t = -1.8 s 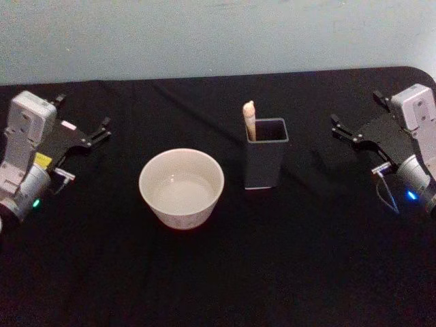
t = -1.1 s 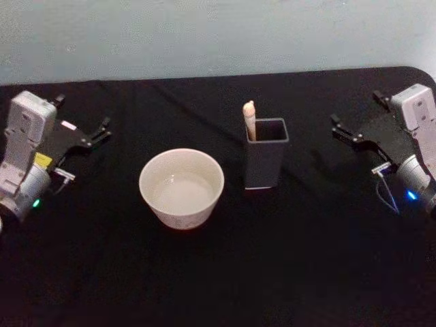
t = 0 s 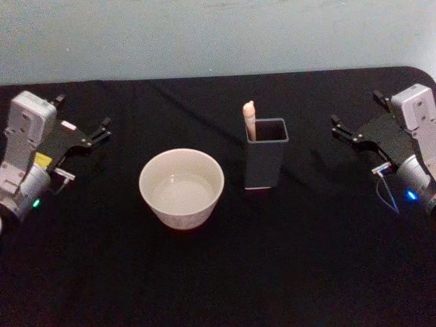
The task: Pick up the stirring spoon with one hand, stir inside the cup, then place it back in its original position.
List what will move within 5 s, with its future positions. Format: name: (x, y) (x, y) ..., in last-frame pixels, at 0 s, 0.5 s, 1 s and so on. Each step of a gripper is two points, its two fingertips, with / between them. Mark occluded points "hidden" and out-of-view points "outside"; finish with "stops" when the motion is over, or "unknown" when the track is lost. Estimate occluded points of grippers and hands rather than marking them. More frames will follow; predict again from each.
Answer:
robot's right gripper: (335, 115)/(375, 92) (331, 111)/(371, 88) (309, 108)/(348, 85) (266, 125)/(301, 99) (239, 121)/(273, 95) (229, 112)/(263, 89) (225, 115)/(259, 92) (226, 115)/(260, 92) (230, 112)/(255, 95) (239, 106)/(248, 101) (241, 102)/(248, 98)

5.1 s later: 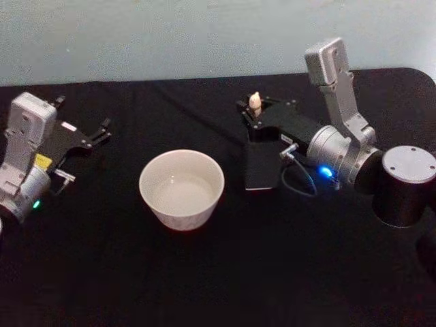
spoon with cream handle: (255, 130) (260, 93) (245, 82) (217, 100) (202, 117) (190, 135) (178, 152) (180, 161) (185, 168) (187, 174) (179, 165)
robot's right gripper: (241, 99)/(248, 95) (250, 58)/(258, 54) (251, 8)/(260, 4) (204, 57)/(211, 51) (171, 99)/(178, 92) (160, 118)/(166, 112) (155, 125)/(162, 119) (166, 123)/(173, 117) (177, 128)/(183, 123) (168, 145)/(174, 138) (156, 133)/(163, 127)

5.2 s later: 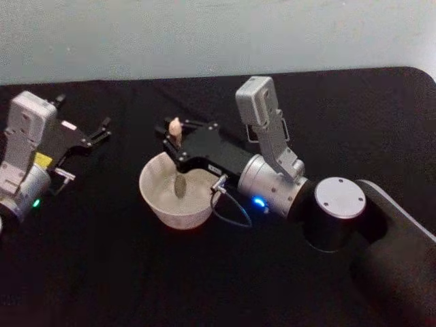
spoon with cream handle: (178, 157) (196, 152) (200, 166) (179, 178) (176, 157) (187, 161) (197, 166) (185, 180) (176, 165) (184, 155) (188, 132)
robot's right gripper: (159, 126)/(166, 120) (179, 121)/(185, 115) (184, 135)/(191, 129) (160, 149)/(167, 142) (159, 126)/(166, 120) (171, 120)/(177, 115) (183, 128)/(190, 122) (166, 148)/(173, 141) (151, 133)/(158, 127) (168, 120)/(175, 115) (172, 101)/(179, 95)

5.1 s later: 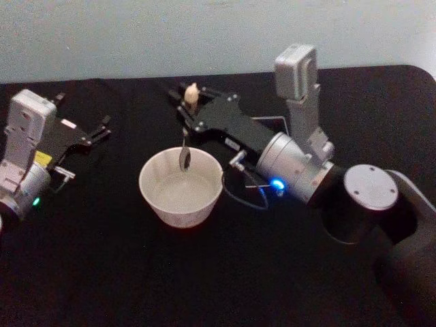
spoon with cream handle: (188, 127) (221, 79) (258, 77) (267, 94) (264, 116) (262, 130) (261, 135) (261, 135) (261, 134) (263, 131) (257, 136)
robot's right gripper: (174, 91)/(181, 86) (216, 37)/(224, 32) (259, 37)/(268, 33) (260, 54)/(268, 50) (255, 86)/(263, 82) (253, 99)/(261, 95) (252, 103)/(259, 99) (252, 103)/(259, 99) (252, 102)/(259, 99) (246, 104)/(263, 96) (237, 109)/(272, 91)

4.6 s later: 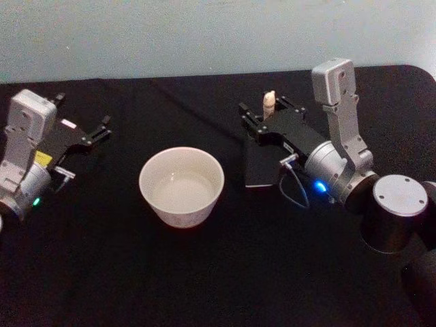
spoon with cream handle: (263, 131) (255, 137) stops
robot's right gripper: (244, 105)/(265, 95) (236, 110)/(273, 91) (235, 110)/(274, 91) (235, 99)/(275, 81) (258, 43)/(302, 30) (296, 61)/(340, 51) (294, 111)/(335, 99) (293, 117)/(333, 104) stops

